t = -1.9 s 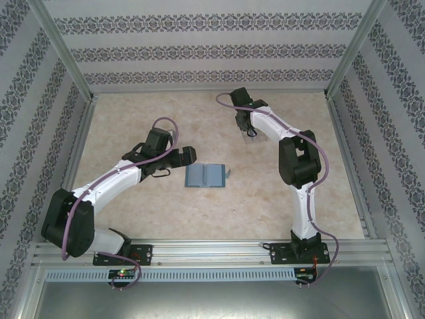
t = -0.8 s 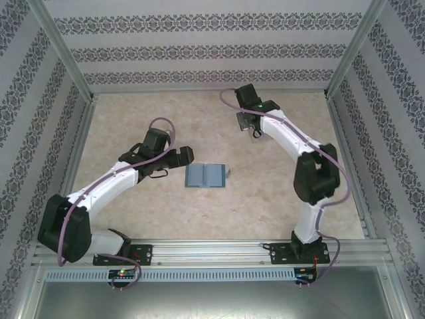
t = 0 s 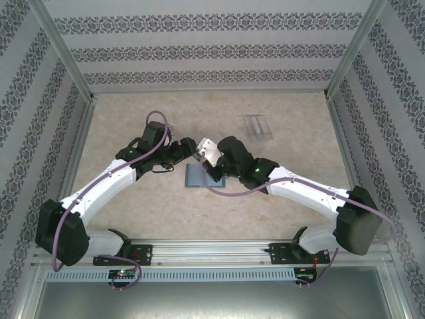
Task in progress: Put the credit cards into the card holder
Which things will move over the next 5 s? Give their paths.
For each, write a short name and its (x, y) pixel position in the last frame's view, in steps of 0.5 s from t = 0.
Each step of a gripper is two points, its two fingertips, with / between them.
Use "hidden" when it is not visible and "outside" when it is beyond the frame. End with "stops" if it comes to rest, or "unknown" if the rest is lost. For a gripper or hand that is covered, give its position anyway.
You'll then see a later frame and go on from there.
blue credit card: (199, 158) hidden (205, 168) (209, 173) (212, 174) (211, 171) (210, 171) (208, 171) stops
robot's left gripper: (182, 158)/(196, 149) (192, 155)/(193, 153) (198, 155)/(198, 155) (210, 164)/(211, 164) (205, 161)/(213, 165) (174, 169)/(195, 168) (178, 178)/(197, 177) (180, 178)/(192, 178) stops
robot's right gripper: (203, 160)/(203, 160) (195, 162)/(195, 162) (210, 165)/(219, 154) (212, 173)/(215, 167) (212, 171)/(212, 171) (215, 171)/(215, 171) (213, 172)/(213, 172) (210, 170)/(210, 170) (209, 170)/(209, 170) stops

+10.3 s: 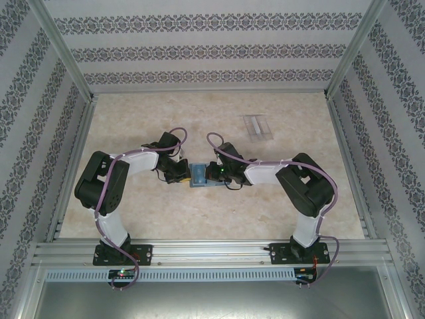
robot's right gripper: (207, 174)/(207, 174) (206, 173)/(210, 173) (215, 174)/(224, 175) (217, 176)/(227, 176) (217, 178)/(226, 178) (217, 178)/(226, 177) (214, 178)/(224, 178) (208, 178)/(217, 177) (197, 170)/(205, 171) (212, 169)/(221, 170) (216, 175)/(225, 177)

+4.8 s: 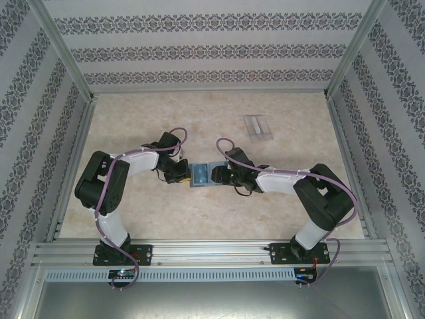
robot's left gripper: (189, 179)/(190, 179) (189, 179)/(190, 179) (189, 179)/(190, 179) (189, 179)/(190, 179) (189, 179)/(190, 179) (189, 179)/(190, 179) (190, 179)/(191, 179) (190, 179)/(191, 179) (189, 179)/(191, 179) (185, 178)/(187, 178) (181, 177)/(186, 174)
robot's right gripper: (215, 175)/(224, 177) (216, 176)/(226, 177) (217, 177)/(228, 179) (217, 178)/(225, 179) (217, 178)/(224, 179) (218, 178)/(222, 178) (215, 174)/(221, 175) (211, 173)/(220, 173) (202, 172)/(214, 172) (201, 170)/(213, 170) (197, 165)/(207, 166)

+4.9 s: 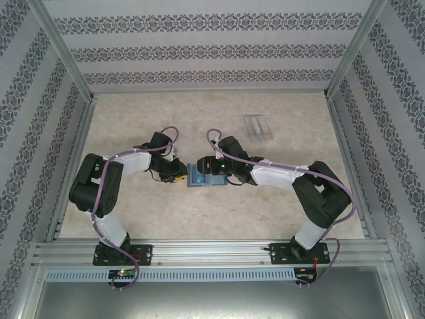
robot's left gripper: (184, 178)/(187, 176) (177, 172)/(183, 168) (171, 171)/(178, 166) (169, 169)/(178, 162) (178, 170)/(189, 164) (178, 168)/(190, 163) (178, 166)/(190, 161) (178, 166)/(190, 161) (178, 167)/(190, 161) (178, 168)/(190, 163) (180, 170)/(192, 165)
robot's right gripper: (199, 166)/(209, 166) (194, 169)/(203, 169) (187, 172)/(195, 172) (196, 154)/(204, 155) (240, 121)/(252, 123) (250, 122)/(263, 120) (254, 123)/(267, 120) (251, 122)/(265, 119) (255, 125)/(269, 122) (261, 123)/(273, 121) (264, 122)/(269, 120)

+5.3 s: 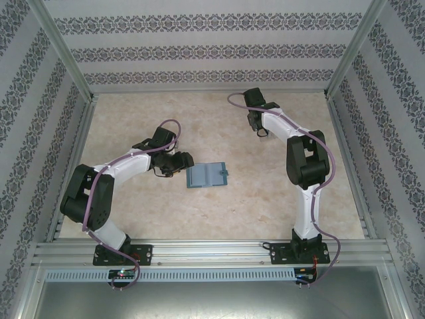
blue credit card: hidden hidden hidden (216, 148) (212, 151) (210, 146) (209, 142) (211, 142) (212, 142) (212, 154) (212, 171)
robot's left gripper: (180, 171)/(192, 166) (180, 171)/(192, 166) (180, 166)/(192, 162) (176, 155)/(191, 147) (178, 153)/(193, 143) (190, 153)/(200, 148) (203, 149)/(205, 148) (206, 149)/(206, 149) (207, 147)/(207, 147) (195, 157)/(204, 152) (179, 174)/(192, 170)
robot's right gripper: (266, 121)/(267, 121) (265, 121)/(265, 121) (267, 115)/(267, 115) (236, 135)/(236, 135) (212, 157)/(212, 157) (219, 143)/(219, 143) (216, 140)/(216, 140) (216, 141)/(218, 144) (216, 145)/(216, 146) (216, 156)/(216, 156) (216, 174)/(216, 174)

